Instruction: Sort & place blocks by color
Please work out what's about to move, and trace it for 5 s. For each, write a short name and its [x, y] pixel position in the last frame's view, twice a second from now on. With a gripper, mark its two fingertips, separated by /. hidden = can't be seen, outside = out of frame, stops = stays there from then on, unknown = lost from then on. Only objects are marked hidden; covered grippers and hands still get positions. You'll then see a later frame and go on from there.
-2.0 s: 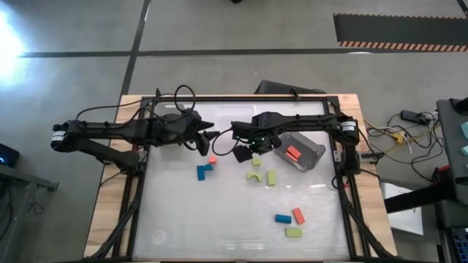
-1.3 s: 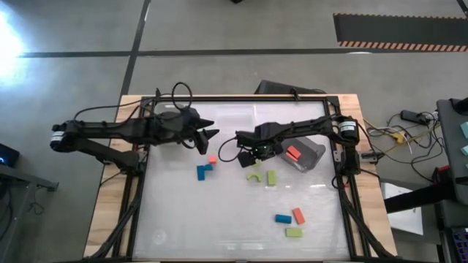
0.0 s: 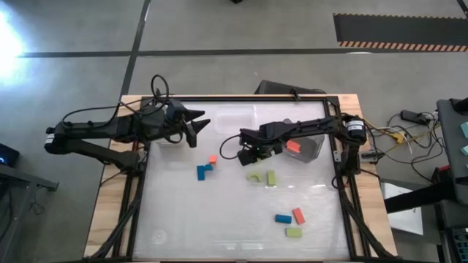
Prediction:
green cube: [258, 160] hidden hidden [231, 120] stops
robot's left gripper: [205, 113]/[210, 119] [206, 110]/[211, 117] [206, 109]/[210, 115] [206, 112]/[210, 118] [207, 145]/[211, 150] [212, 156]/[214, 164] [206, 166]/[207, 173] [207, 166]/[209, 174] [210, 167]/[211, 172] [211, 167]/[212, 170] [184, 119]/[186, 121]
robot's right gripper: [251, 160]/[256, 159] [239, 134]/[244, 132] [239, 115]/[245, 114] [237, 111]/[245, 108] [252, 123]/[259, 117] [260, 136]/[266, 131] [265, 144]/[271, 139] stops

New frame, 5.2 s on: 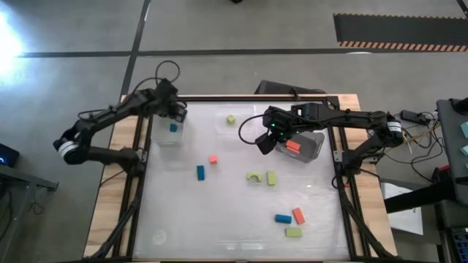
robot's left gripper: [172, 111]/[175, 112] [163, 120]/[167, 121] [162, 119]/[166, 120] [167, 117]/[171, 119] [181, 104]/[184, 105] [180, 96]/[184, 97] [182, 97]/[186, 98] [182, 97]/[186, 98] [185, 95]/[189, 96] [189, 90]/[192, 90] [189, 90]/[192, 90]
robot's right gripper: [262, 143]/[268, 139] [261, 143]/[267, 138] [261, 143]/[267, 138] [261, 159]/[267, 155] [266, 173]/[274, 171] [266, 179]/[277, 175] [267, 183]/[277, 179] [271, 184]/[276, 182] [266, 160]/[271, 158] [250, 114]/[254, 113] [241, 115]/[246, 113]

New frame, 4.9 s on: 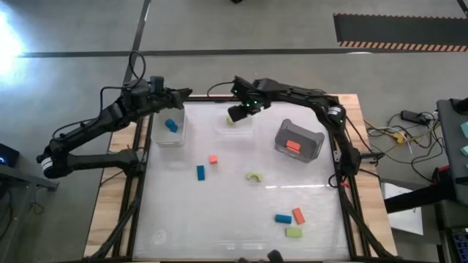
blue rectangular block: [200, 172] [200, 172] [200, 172] [200, 172] [200, 172] [201, 173] [201, 173] [195, 163] [184, 145] [173, 128] [169, 124]
robot's left gripper: [189, 90]/[192, 90] [193, 95]/[195, 95] [199, 128]/[201, 128] [196, 173]/[200, 174] [199, 174]/[204, 175] [197, 169]/[206, 171] [195, 169]/[206, 172] [198, 171]/[203, 172] [189, 156]/[194, 157] [171, 123]/[176, 123] [167, 120]/[172, 121]
robot's right gripper: [241, 115]/[246, 113] [240, 114]/[248, 111] [248, 115]/[256, 110] [259, 120]/[267, 114] [260, 125]/[269, 119] stops

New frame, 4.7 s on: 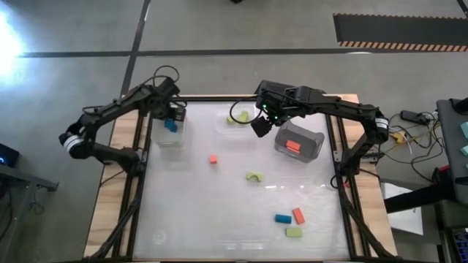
blue rectangular block: [169, 121] [168, 126] [168, 131] stops
green arch block: [254, 176] [254, 176] [254, 176] [254, 176] [254, 176] [254, 176] [254, 176] [254, 176] [253, 175] [248, 162] [239, 133]
robot's left gripper: [167, 118]/[173, 119] [166, 123]/[171, 124] [164, 123]/[171, 124] [167, 121]/[174, 122] [185, 116]/[191, 119] [199, 108]/[204, 111] [203, 113]/[208, 115] stops
robot's right gripper: [261, 126]/[269, 120] [261, 126]/[269, 120] [261, 126]/[269, 120] [260, 129]/[268, 123] [257, 146]/[265, 140] [259, 167]/[260, 157] [253, 177]/[255, 168] [254, 181]/[256, 172] [255, 181]/[256, 176] [252, 171]/[253, 167] [240, 134]/[242, 130]

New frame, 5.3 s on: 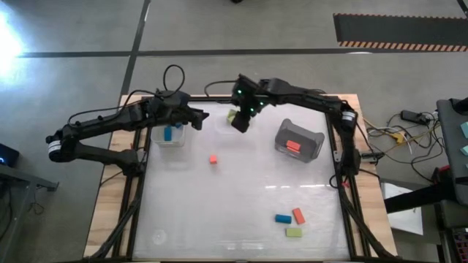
green arch block: [235, 115] [235, 120] [234, 124] [234, 127] [234, 127] [234, 127] [234, 127] [234, 127] [234, 127] [234, 127] hidden
red cube: [213, 159] [213, 159] [213, 159] [213, 159] [213, 159] [213, 159] [213, 159] [214, 159] [217, 157] [224, 147] [229, 135]
robot's left gripper: [203, 112]/[208, 114] [203, 110]/[208, 113] [202, 110]/[208, 112] [202, 111]/[207, 113] [205, 118]/[210, 120] [215, 149]/[217, 156] [215, 159]/[216, 166] [214, 159]/[215, 165] [216, 160]/[216, 160] [224, 143]/[224, 143] [224, 132]/[224, 132]
robot's right gripper: [237, 120]/[239, 116] [235, 121]/[236, 117] [236, 124]/[238, 118] [240, 126]/[244, 120] [252, 139]/[255, 134] [261, 135]/[263, 130] [261, 136]/[263, 131] [260, 137]/[263, 132] [258, 138]/[260, 133] [245, 142]/[247, 132] [233, 144]/[235, 130]

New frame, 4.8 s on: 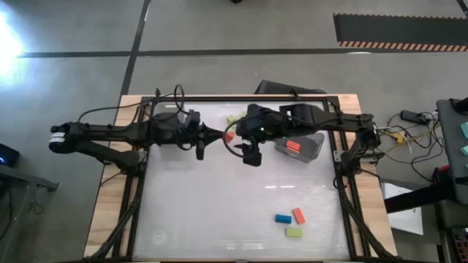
red cube: [228, 137] [229, 133] [230, 131] [230, 129] [230, 129] [234, 130] [269, 133] [297, 136] hidden hidden [298, 138]
robot's left gripper: [224, 134]/[224, 134] [225, 129]/[225, 129] [228, 129]/[228, 129] [228, 126]/[228, 126] [229, 125]/[229, 125] [228, 125]/[229, 126] [227, 123]/[229, 125] [227, 123]/[229, 125] [227, 123]/[229, 125] [227, 125]/[229, 127] [225, 133]/[227, 136]
robot's right gripper: [236, 145]/[237, 131] [233, 140]/[235, 126] [231, 135]/[234, 122] [232, 134]/[234, 123] [232, 132]/[234, 125] [235, 133]/[236, 127] [268, 132]/[270, 127] [292, 140]/[293, 136] [294, 142]/[296, 138] [290, 139]/[295, 131] [272, 143]/[279, 140]

